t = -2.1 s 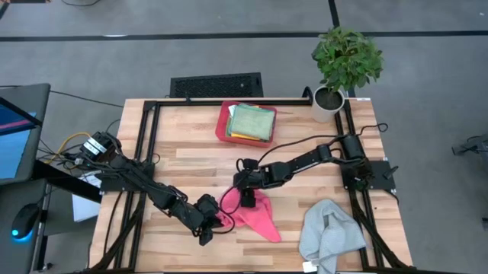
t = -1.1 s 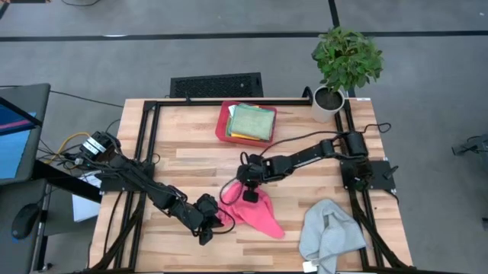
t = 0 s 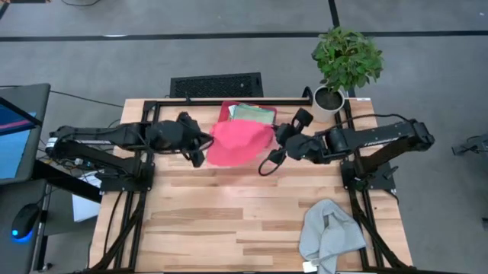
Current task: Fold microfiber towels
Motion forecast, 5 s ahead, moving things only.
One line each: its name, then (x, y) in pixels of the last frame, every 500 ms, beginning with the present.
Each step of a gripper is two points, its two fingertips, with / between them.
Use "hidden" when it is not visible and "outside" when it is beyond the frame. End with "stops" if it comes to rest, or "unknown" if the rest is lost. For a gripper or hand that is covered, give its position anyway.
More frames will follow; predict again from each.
pink microfiber towel: (240, 142) (243, 167) (245, 185) (245, 186) (246, 182) stops
robot's left gripper: (213, 138)/(213, 138) (213, 182)/(213, 182) (223, 220)/(223, 220) (218, 205)/(218, 205) (214, 184)/(214, 184) (212, 181)/(212, 181) (213, 175)/(214, 177) (212, 166)/(218, 175) (222, 166)/(226, 172) (219, 169)/(221, 172) (219, 177)/(220, 179)
robot's right gripper: (272, 126)/(272, 126) (274, 171)/(274, 170) (273, 199)/(273, 199) (275, 179)/(275, 179) (274, 161)/(274, 161) (271, 160)/(271, 160) (271, 161)/(272, 161) (272, 161)/(274, 157) (269, 159)/(274, 153) (265, 179)/(270, 173) (271, 184)/(274, 180)

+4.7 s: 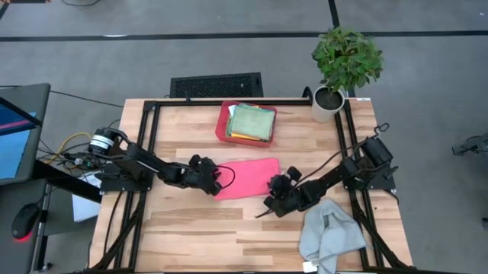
robot's right gripper: (268, 183)/(273, 178) (269, 184)/(272, 179) (232, 215)/(232, 204) (223, 205)/(224, 199) (223, 208)/(224, 202) (224, 207)/(226, 202) (222, 200)/(224, 195) (224, 208)/(226, 203) (222, 213)/(224, 205) (221, 205)/(223, 198) (221, 209)/(222, 202)

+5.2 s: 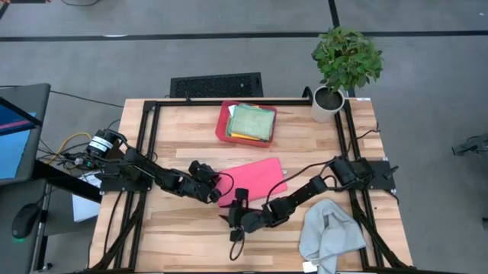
pink microfiber towel: (249, 183) (249, 183) (249, 183) (249, 183) (253, 194) (260, 200) (269, 197) (274, 191) (277, 185) (278, 180) (278, 179)
robot's left gripper: (219, 176)/(221, 178) (219, 178)/(221, 180) (219, 179)/(220, 181) (219, 179)/(221, 181) (230, 186)/(231, 189) (251, 200)/(252, 202) (260, 203)/(260, 206) (254, 189)/(255, 192) (250, 187)/(251, 190) stops
robot's right gripper: (219, 214)/(220, 205) (218, 213)/(219, 201) (219, 211)/(221, 199) (223, 206)/(224, 203) (233, 224)/(233, 224) (249, 228)/(249, 228) (271, 206)/(271, 206) (283, 187)/(284, 186) (283, 166)/(284, 166) (281, 162)/(282, 161) (281, 160)/(287, 155)

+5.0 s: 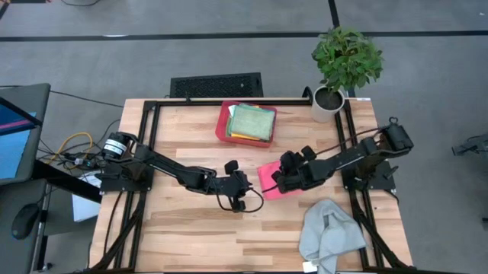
pink microfiber towel: (278, 179) (278, 179) (278, 179) (277, 180) (277, 184) (277, 186) (277, 190) (278, 196) (278, 201) stops
robot's left gripper: (252, 185)/(253, 188) (270, 177)/(271, 180) (262, 173)/(263, 175) (262, 174)/(263, 176) (262, 176)/(263, 178) (268, 175)/(269, 178) (266, 175)/(267, 178) (258, 181)/(260, 184) (258, 202)/(260, 206) (257, 189)/(265, 199) (256, 188)/(265, 197)
robot's right gripper: (281, 160)/(287, 155) (290, 171)/(295, 167) (289, 178)/(293, 175) (288, 164)/(292, 161) (289, 163)/(293, 160) (288, 176)/(291, 172) (286, 195)/(289, 191) (288, 189)/(290, 185) (298, 198)/(302, 192) (299, 206)/(306, 201) (293, 205)/(301, 201)

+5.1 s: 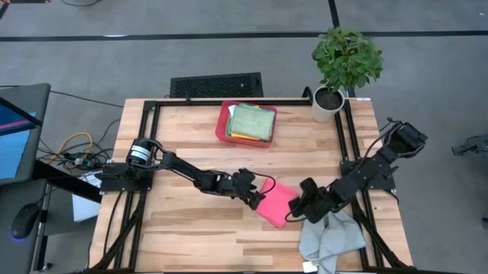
pink microfiber towel: (277, 202) (274, 199) (271, 196) (268, 193) (257, 153) (251, 129) (246, 120) stops
robot's left gripper: (256, 188)/(265, 196) (260, 191)/(268, 198) (263, 196)/(266, 200) (263, 188)/(264, 188) (253, 147)/(253, 147) (244, 119)/(244, 119) (237, 112)/(238, 112) (233, 111)/(239, 114) (228, 105)/(237, 110) (238, 108)/(244, 113) (241, 119)/(246, 123)
robot's right gripper: (291, 203)/(300, 199) (284, 197)/(292, 194) (283, 193)/(286, 192) (275, 183)/(276, 183) (267, 145)/(267, 145) (267, 120)/(267, 120) (258, 113)/(258, 112) (261, 108)/(265, 105) (255, 109)/(261, 104) (255, 122)/(260, 118) (259, 126)/(263, 123)

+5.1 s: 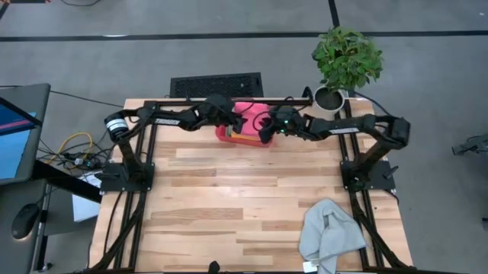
light grey microfiber towel: (329, 235) (329, 235) (329, 235) (311, 225) (293, 216) (273, 205) (273, 210) (274, 213) (265, 210) (246, 203) (237, 198)
robot's left gripper: (242, 116)/(247, 120) (246, 126)/(248, 132) (240, 204)/(239, 213) (243, 231)/(241, 245) (246, 218)/(248, 232) (254, 206)/(256, 220) (255, 198)/(257, 213) (257, 200)/(258, 208) (254, 208)/(254, 208) (225, 192)/(225, 192) (216, 194)/(216, 194)
robot's right gripper: (259, 123)/(262, 119) (287, 139)/(292, 132) (319, 196)/(322, 189) (331, 216)/(338, 207) (294, 201)/(294, 200) (275, 197)/(276, 196) (277, 204)/(278, 203) (277, 203)/(277, 202) (281, 200)/(281, 198) (277, 191)/(277, 189) (270, 190)/(270, 189)

